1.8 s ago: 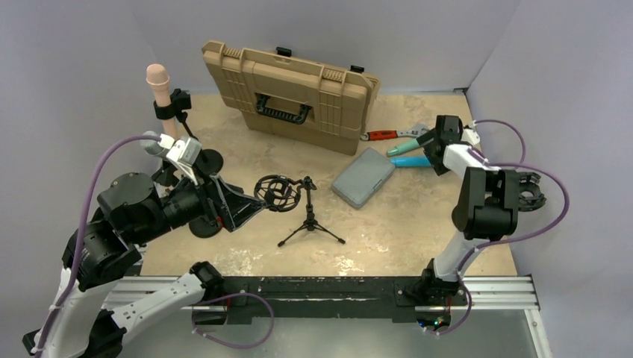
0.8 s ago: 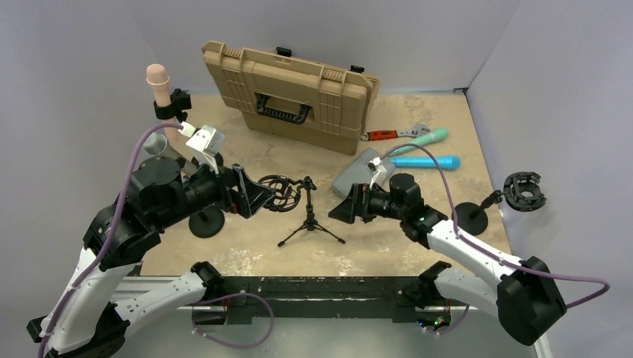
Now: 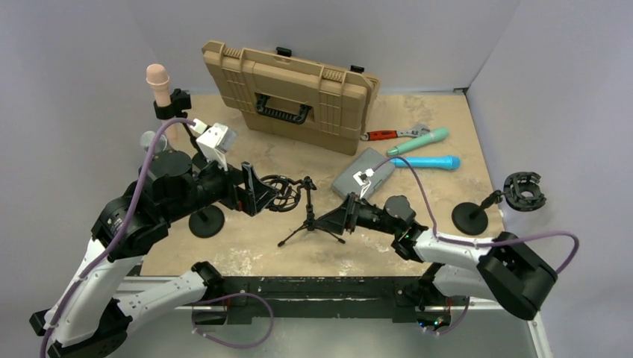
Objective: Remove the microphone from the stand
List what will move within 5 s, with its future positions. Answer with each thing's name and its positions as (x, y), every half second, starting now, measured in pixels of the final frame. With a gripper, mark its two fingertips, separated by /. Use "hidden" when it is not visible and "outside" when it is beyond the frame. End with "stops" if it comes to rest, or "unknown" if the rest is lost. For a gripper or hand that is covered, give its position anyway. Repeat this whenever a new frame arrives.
black tripod stand with shock mount: (294, 205) (292, 203) (290, 201) (287, 181) (285, 178) (287, 196) (284, 201) (278, 193) (274, 186) stops
robot's left gripper: (251, 176)/(279, 190) (252, 183)/(278, 196) (249, 185)/(274, 198) (241, 185)/(268, 198) (237, 184)/(264, 195) (236, 184)/(264, 195) (239, 185)/(267, 196) (241, 184)/(269, 194) (233, 183)/(262, 192) (232, 186)/(260, 194) (230, 188)/(258, 196)
robot's right gripper: (313, 223)/(318, 219) (302, 215)/(305, 216) (302, 213)/(303, 213) (300, 193)/(304, 193) (304, 190)/(309, 188) (302, 198)/(305, 195) (293, 207)/(296, 204) (287, 197)/(290, 195) (282, 206)/(295, 201) (283, 200)/(290, 202) (283, 194)/(287, 197)

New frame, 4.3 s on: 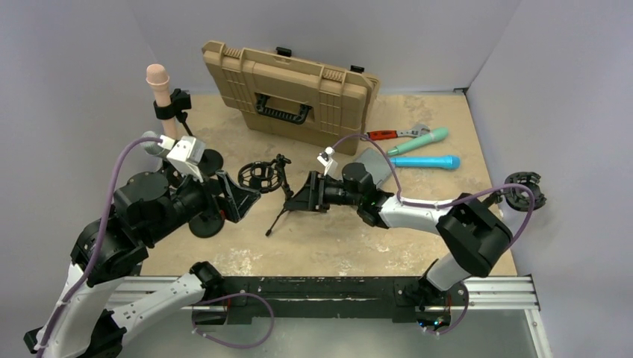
robot's left gripper: (231, 184)/(260, 193) (230, 188)/(258, 196) (229, 188)/(257, 197) (224, 189)/(252, 197) (219, 187)/(248, 194) (220, 187)/(249, 194) (221, 189)/(250, 195) (220, 190)/(248, 197) stops
robot's right gripper: (285, 205)/(294, 206) (283, 196)/(288, 199) (284, 193)/(286, 195) (280, 189)/(285, 188) (286, 186)/(292, 184) (286, 193)/(298, 188) (290, 190)/(302, 187) (288, 192)/(294, 191) (283, 187)/(289, 187) (277, 188)/(282, 187) (276, 192)/(293, 186)

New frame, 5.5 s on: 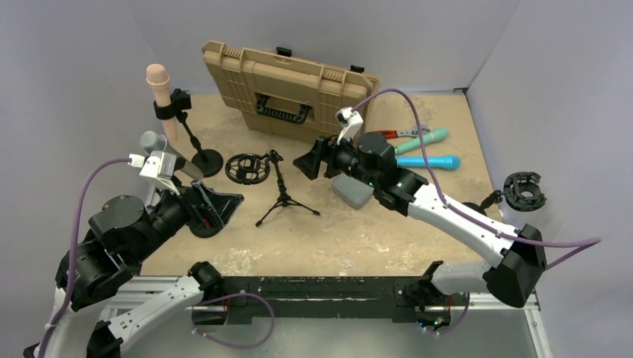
robot's left gripper: (215, 190)/(242, 195) (216, 190)/(243, 196) (216, 191)/(243, 196) (215, 191)/(243, 196) (209, 190)/(237, 194) (197, 188)/(225, 192) (171, 191)/(204, 194) (153, 187)/(194, 187) (145, 161)/(191, 154) (142, 158)/(181, 143) (148, 155)/(172, 144)
robot's right gripper: (293, 161)/(313, 154) (268, 147)/(286, 141) (266, 148)/(285, 142) (277, 168)/(297, 162) (275, 187)/(298, 174) (270, 217)/(294, 206) (278, 197)/(303, 191) (294, 181)/(318, 176) (288, 193)/(310, 184) (289, 188)/(312, 179) (291, 187)/(314, 179)

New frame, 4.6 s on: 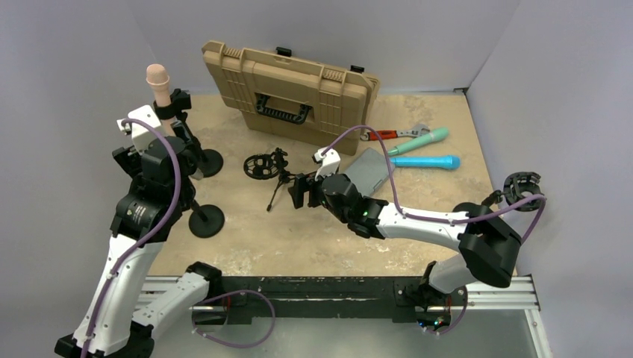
silver microphone: (170, 154) (169, 159) (178, 164) (218, 188) (260, 189) (283, 180) (293, 183) (298, 184) (303, 184) stops
black round-base microphone stand: (194, 205) (193, 207) (194, 210) (234, 234) (273, 232) (286, 227) (292, 226) stops
robot's left gripper: (141, 159)/(176, 142) (154, 154)/(166, 149) (165, 160)/(179, 157) (202, 181)/(215, 185) (249, 176)/(257, 182) (280, 166)/(289, 172) (277, 164)/(293, 171) (265, 169)/(285, 183) (257, 184)/(279, 204) (278, 177)/(297, 201) (291, 192)/(295, 203)
robot's right gripper: (289, 188)/(312, 180) (292, 186)/(314, 178) (294, 185)/(317, 177) (290, 177)/(313, 167) (296, 173)/(320, 163) (314, 166)/(339, 157) (293, 182)/(311, 160) (285, 192)/(298, 170) (288, 186)/(296, 173) stops

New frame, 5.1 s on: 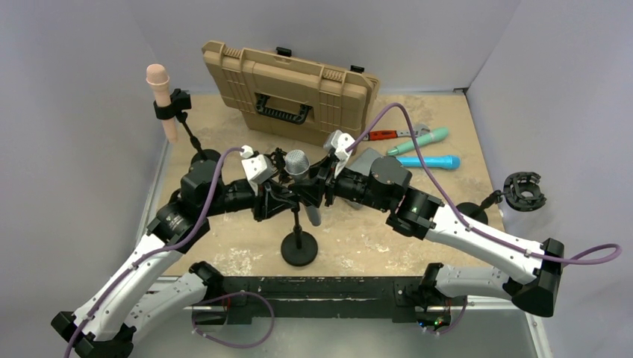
silver microphone: (304, 184) (324, 162) (375, 177) (414, 175) (423, 173) (422, 173) (425, 177) (429, 182) (434, 188) (440, 197) (441, 199)
black round-base microphone stand: (297, 227) (291, 215) (292, 215) (292, 215) (292, 215) (292, 215) (289, 215) stops
robot's left gripper: (292, 194)/(295, 200) (282, 185)/(288, 194) (285, 182)/(292, 191) (282, 184)/(297, 206) (275, 181)/(293, 208) (269, 178)/(289, 203) (260, 176)/(282, 200) (243, 172)/(269, 193) (235, 172)/(262, 191) (213, 170)/(244, 179) (214, 170)/(245, 179)
robot's right gripper: (290, 184)/(295, 173) (311, 156)/(320, 148) (385, 151)/(396, 154) (430, 156)/(438, 164) (438, 174)/(442, 182) (427, 153)/(439, 175) (414, 142)/(435, 162) (371, 150)/(396, 151) (309, 187)/(316, 167) (269, 185)/(276, 166) (266, 185)/(275, 173)

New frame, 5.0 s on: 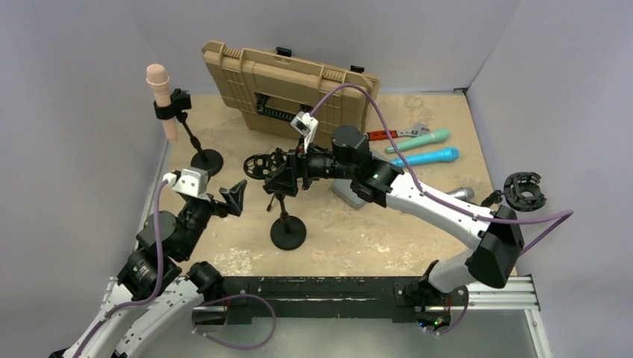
black round-base microphone stand: (285, 216) (285, 218) (286, 221) (285, 221) (287, 212) (298, 194) (308, 186) stops
black round-base microphone stand: (193, 138) (193, 138) (193, 138) (193, 138) (193, 138) (193, 138) (193, 138) (193, 138) (193, 138) (187, 148) (178, 162)
robot's left gripper: (214, 170)/(245, 179) (214, 170)/(245, 179) (217, 171)/(248, 180) (218, 171)/(248, 180) (219, 170)/(249, 179) (216, 170)/(249, 178) (195, 147)/(235, 152) (157, 108)/(197, 100) (142, 85)/(179, 76) (145, 84)/(164, 79) (123, 121)/(146, 115)
robot's right gripper: (266, 185)/(275, 173) (268, 198)/(275, 189) (266, 208)/(276, 197) (272, 216)/(286, 199) (280, 195)/(284, 191) (302, 172)/(306, 170) (291, 175)/(315, 162) (316, 154)/(344, 142) (347, 162)/(375, 150) (343, 163)/(370, 152) (318, 169)/(345, 156)

